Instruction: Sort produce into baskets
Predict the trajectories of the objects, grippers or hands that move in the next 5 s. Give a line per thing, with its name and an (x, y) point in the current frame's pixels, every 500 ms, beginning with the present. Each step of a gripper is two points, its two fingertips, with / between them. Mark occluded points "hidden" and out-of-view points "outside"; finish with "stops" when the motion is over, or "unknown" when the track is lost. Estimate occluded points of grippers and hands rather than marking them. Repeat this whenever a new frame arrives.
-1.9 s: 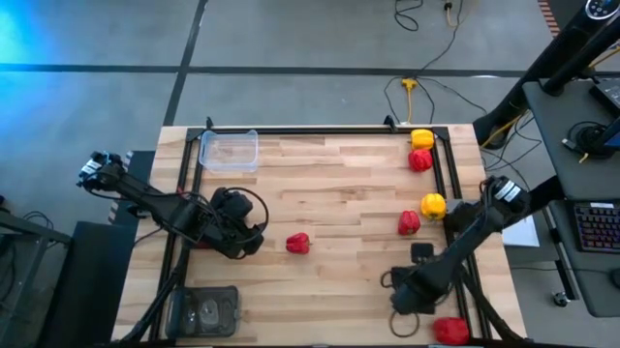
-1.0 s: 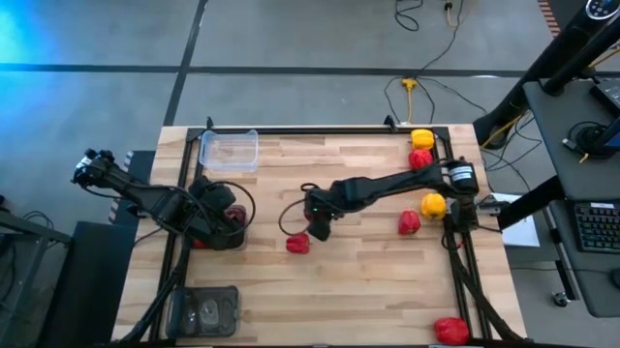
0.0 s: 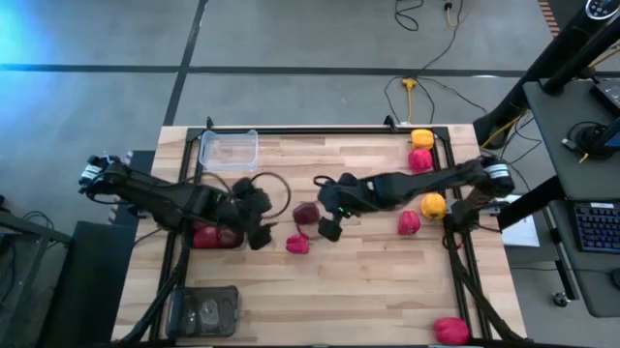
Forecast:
dark red apple: (306, 213) (306, 213) (307, 213) hidden hidden hidden hidden hidden (219, 216) stops
robot's left gripper: (269, 200)/(277, 222) (298, 200)/(305, 222) (307, 202)/(315, 223) (304, 201)/(314, 217) (241, 194)/(254, 210) (216, 203)/(233, 217) (240, 203)/(251, 223) (287, 230)/(284, 255) (303, 240)/(298, 264) (302, 243)/(298, 267) (299, 234)/(300, 253)
robot's right gripper: (316, 221)/(327, 198) (336, 241)/(350, 217) (339, 252)/(355, 230) (339, 250)/(355, 228) (337, 248)/(351, 224) (328, 249)/(340, 224) (331, 254)/(343, 229) (351, 274)/(361, 249) (357, 283)/(370, 258) (358, 284)/(370, 259) (368, 299)/(378, 272)

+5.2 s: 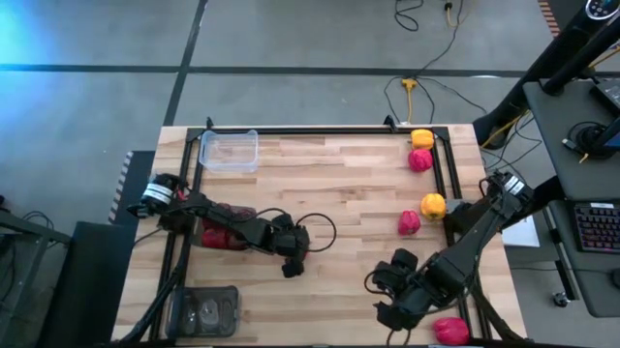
small red bell pepper: (295, 251) hidden (224, 310) hidden hidden (197, 301) (194, 295) hidden (199, 296) stops
black plastic container: (203, 311) (203, 311) (203, 311) (207, 302) (210, 295) (210, 298) (210, 298) (210, 304) stops
robot's left gripper: (297, 241)/(301, 255) (290, 256)/(296, 270) (221, 303)/(226, 321) (197, 294)/(197, 311) (187, 288)/(186, 312) (222, 269)/(229, 291) (220, 292)/(223, 315) (221, 293)/(224, 318) (246, 294)/(251, 319) stops
robot's right gripper: (375, 306)/(383, 278) (383, 307)/(387, 276) (366, 287)/(373, 258) (347, 296)/(358, 269) (352, 299)/(366, 277) (393, 296)/(408, 274) (414, 303)/(428, 278) (426, 308)/(440, 284) outside/(454, 317) outside/(451, 321) outside/(451, 323)

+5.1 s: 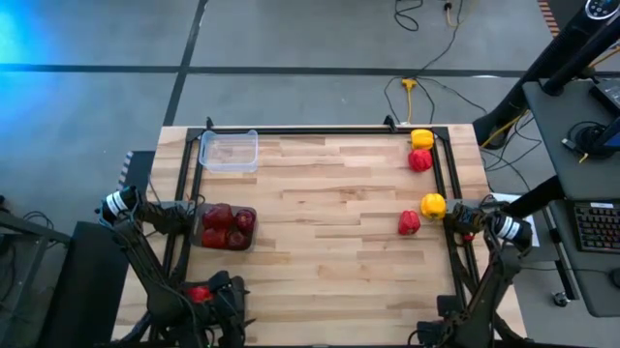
large red bell pepper: hidden hidden hidden hidden hidden (290, 288) (304, 285) (307, 286) (304, 285) hidden hidden
robot's left gripper: (250, 295)/(255, 319) (250, 295)/(255, 319) (248, 296)/(253, 320) (248, 297)/(254, 321) (255, 291)/(260, 319) (277, 282)/(281, 309) (292, 282)/(297, 306) (296, 280)/(304, 302) (295, 282)/(302, 305) (296, 283)/(304, 306) (303, 285)/(308, 304)
robot's right gripper: outside/(450, 322) (437, 340)/(434, 316) (371, 318)/(372, 295) (309, 295)/(312, 274) (302, 304)/(305, 276) (329, 321)/(337, 293) (347, 331)/(353, 302) (350, 318)/(357, 289) (318, 289)/(324, 263) (300, 302)/(306, 275) (302, 302)/(308, 276)

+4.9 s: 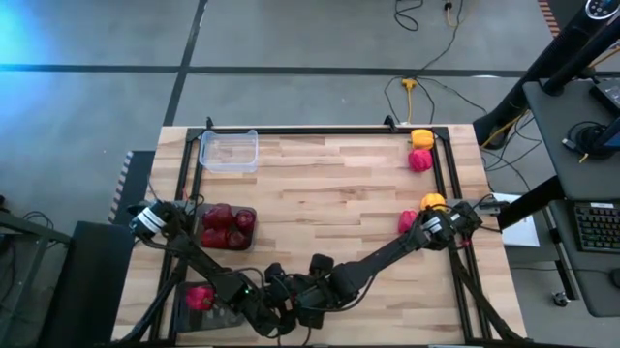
large red bell pepper: hidden (297, 287) (242, 298) (222, 293) (224, 283) stops
small red bell pepper: (409, 222) (409, 222) (409, 222) (409, 222) (409, 222) hidden hidden hidden (389, 231) hidden hidden
robot's left gripper: (302, 283)/(308, 305) (293, 281)/(298, 300) (241, 289)/(241, 312) (217, 284)/(219, 306) (216, 275)/(221, 300) (224, 277)/(228, 305) (219, 293)/(220, 321) (193, 309)/(195, 335) (202, 298)/(203, 324) (216, 290)/(220, 313) (205, 300)/(208, 324)
robot's right gripper: (301, 302)/(307, 275) (319, 300)/(324, 271) (332, 283)/(342, 255) (331, 276)/(345, 249) (350, 250)/(366, 227) (396, 215)/(421, 214) (400, 215)/(424, 215) (390, 224)/(411, 226) (360, 242)/(375, 237) (314, 282)/(325, 269) (295, 299)/(304, 277)

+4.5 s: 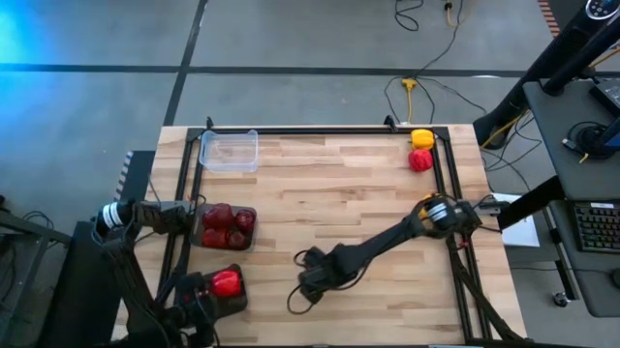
small red bell pepper: hidden hidden hidden (303, 280) (303, 280) (302, 281) (291, 286) (259, 297) (227, 309) (208, 314) (207, 313)
robot's left gripper: (216, 290)/(220, 313) (205, 300)/(208, 324) (237, 278)/(236, 301) (292, 275)/(290, 299) (304, 266)/(301, 294) (310, 273)/(306, 299) (302, 282)/(300, 299) (232, 294)/(229, 314) (209, 301)/(205, 324) (202, 300)/(197, 326) (194, 299)/(193, 326)
robot's right gripper: (314, 282)/(325, 269) (295, 299)/(304, 277) (312, 298)/(320, 271) (333, 322)/(348, 296) (345, 330)/(361, 306) (346, 333)/(364, 310) (345, 330)/(363, 309) (325, 324)/(342, 301) (319, 304)/(336, 280) (353, 209)/(376, 197) (390, 164)/(413, 158)

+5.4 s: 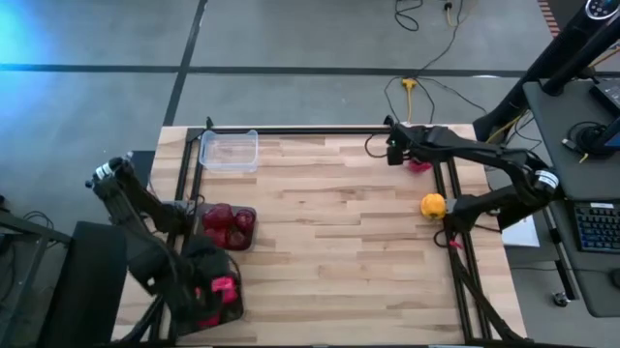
round red bell pepper: (419, 159) (420, 159) (419, 160) (395, 178) (346, 229) (318, 266) (308, 281) (300, 294) (297, 292) (285, 289) (231, 305)
robot's left gripper: (225, 268)/(229, 291) (238, 252)/(240, 273) (235, 250)/(237, 271) (227, 243)/(228, 263) (222, 243)/(223, 264) (257, 279)/(256, 301) (285, 293)/(283, 318) (290, 281)/(290, 307) (295, 286)/(295, 309) (282, 277)/(282, 298) (225, 297)/(223, 320)
robot's right gripper: (402, 155)/(424, 153) (412, 155)/(434, 155) (410, 157)/(431, 157) (385, 173)/(406, 171) (342, 228)/(360, 216) (303, 305)/(309, 280) (294, 309)/(298, 283) (299, 312)/(298, 286) (297, 311)/(296, 284) (303, 309)/(305, 281) (308, 300)/(311, 272)

